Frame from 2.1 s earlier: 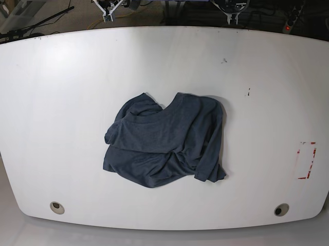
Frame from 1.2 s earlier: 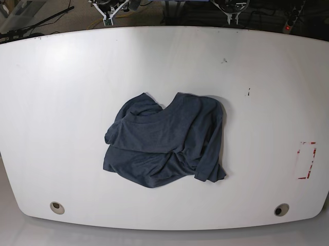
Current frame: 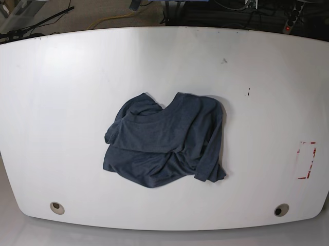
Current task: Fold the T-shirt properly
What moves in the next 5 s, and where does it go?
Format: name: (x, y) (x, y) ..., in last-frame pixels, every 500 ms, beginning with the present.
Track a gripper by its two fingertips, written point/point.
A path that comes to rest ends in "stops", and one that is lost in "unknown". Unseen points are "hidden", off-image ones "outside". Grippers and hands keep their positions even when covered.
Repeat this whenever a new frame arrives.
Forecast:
dark blue T-shirt: (167, 139) (167, 139) (167, 139) (167, 139) (167, 139) (167, 139) (167, 139) (167, 139) (167, 139) (160, 137) (148, 133)
robot's left gripper: outside (268, 6)/(246, 5) (284, 26)/(260, 25) (288, 52)/(262, 53) (288, 68)/(261, 69) (284, 70)/(256, 68) (284, 72)/(257, 72) (284, 72)/(256, 71) (284, 71)/(256, 70) (284, 76)/(257, 75) (278, 88)/(251, 88)
robot's right gripper: outside outside (102, 21)/(91, 23) (107, 59)/(96, 60) (127, 79)/(110, 85) (149, 94)/(133, 104) (174, 91)/(161, 102) (186, 98)/(172, 108) (190, 99)/(181, 105) (177, 99)/(176, 100) (135, 126)/(134, 127)

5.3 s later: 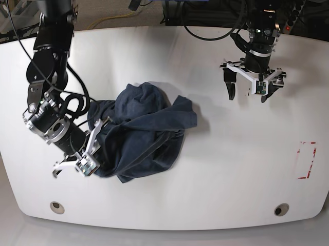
dark blue T-shirt: (141, 131) (128, 158) (117, 179) (117, 193) (128, 197) (133, 197) (133, 197) (133, 196) (130, 197) (133, 203) (142, 209)
robot's left gripper: (263, 99)/(236, 97) (237, 106)/(210, 97) (204, 119)/(178, 104) (177, 129)/(153, 113) (174, 131)/(150, 115) (160, 127)/(138, 114) (154, 134)/(133, 123) (146, 137)/(131, 130) (146, 134)/(145, 134) (186, 164)/(185, 164) (236, 188)/(235, 188)
robot's right gripper: (111, 167)/(109, 168) (97, 236)/(96, 237) outside outside outside outside outside outside outside outside outside

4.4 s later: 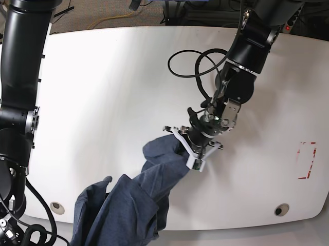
dark blue T-shirt: (131, 202) (139, 208) (155, 215) (164, 187) (167, 135) (171, 116) (173, 109) (175, 104) (176, 104) (177, 103) (178, 103)
robot's left gripper: (177, 157)/(176, 156) (224, 180)/(223, 180) (287, 207)/(286, 207) (274, 174)/(273, 174) (255, 120)/(255, 119) (258, 89)/(258, 88) (267, 83)/(266, 82) (267, 82)/(258, 80) (262, 86)/(252, 83) (260, 88)/(251, 82) (272, 96)/(263, 89)
robot's right gripper: outside outside outside (53, 233)/(52, 234) (65, 154)/(64, 154) (71, 108)/(70, 108) (81, 90)/(75, 90) (79, 87)/(60, 89) (84, 115)/(65, 118) (97, 120)/(79, 121) (108, 120)/(104, 120)

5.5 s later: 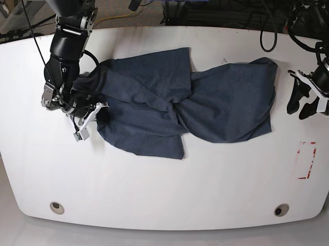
dark blue T-shirt: (180, 103) (180, 103) (180, 103) (180, 103) (180, 103) (178, 103) (176, 104) (183, 121) (187, 168) (188, 199) (181, 153)
robot's left gripper: (300, 121)/(290, 116) (302, 123)/(284, 119) (300, 128)/(278, 127) (285, 132)/(266, 132) (275, 130)/(258, 133) (264, 132)/(263, 132) (273, 133)/(272, 134) (296, 154)/(296, 154) (324, 195)/(324, 195) outside (323, 157)/(323, 157)
robot's right gripper: (106, 121)/(106, 121) (106, 121)/(105, 121) (107, 121)/(106, 121) (107, 121)/(106, 121) (107, 121)/(106, 121) (107, 121)/(106, 121) (103, 129)/(102, 129) (91, 164)/(90, 164) (72, 225)/(72, 225) outside (66, 177)/(65, 178)

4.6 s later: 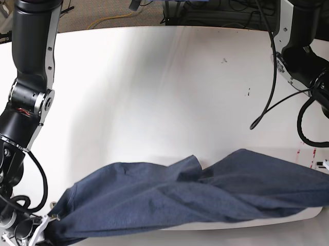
dark blue T-shirt: (188, 195) (180, 147) (183, 121) (188, 105) (189, 101) (190, 101) (190, 102) (191, 102) (191, 103) (193, 106) (195, 120)
robot's left gripper: outside (322, 149)/(321, 149) (311, 101)/(311, 101) (314, 75)/(314, 75) (311, 97)/(291, 90) (299, 146)/(279, 141) (279, 145)/(262, 146) (262, 147)/(247, 148) (247, 146)/(247, 146) (254, 141)/(254, 141) (270, 164)/(269, 164)
robot's right gripper: outside (68, 166)/(68, 166) (76, 114)/(75, 114) (84, 93)/(84, 93) (87, 94)/(86, 94) (86, 97)/(85, 97) (86, 101)/(85, 101) (86, 100)/(85, 100) (86, 101)/(86, 101) (84, 110)/(83, 110) (73, 153)/(72, 153)

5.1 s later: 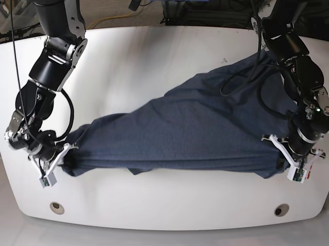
dark blue T-shirt: (195, 128) (190, 194) (177, 218) (177, 163) (181, 131) (186, 113) (188, 98) (192, 100) stops
robot's left gripper: (279, 172)/(279, 171) (323, 225)/(322, 225) (326, 245)/(326, 245) (293, 176)/(293, 175) (285, 128)/(285, 127) (294, 100)/(293, 100) (297, 95)/(288, 87) (306, 107)/(295, 101) (306, 107)/(292, 100) (300, 110)/(284, 101) (310, 116)/(295, 107)
robot's right gripper: (70, 164)/(70, 164) (52, 241)/(51, 241) outside (63, 176)/(63, 177) (77, 120)/(76, 120) (89, 87)/(88, 87) (97, 70)/(82, 75) (85, 92)/(70, 93) (112, 97)/(98, 97) (110, 102)/(100, 102) (99, 108)/(82, 108)

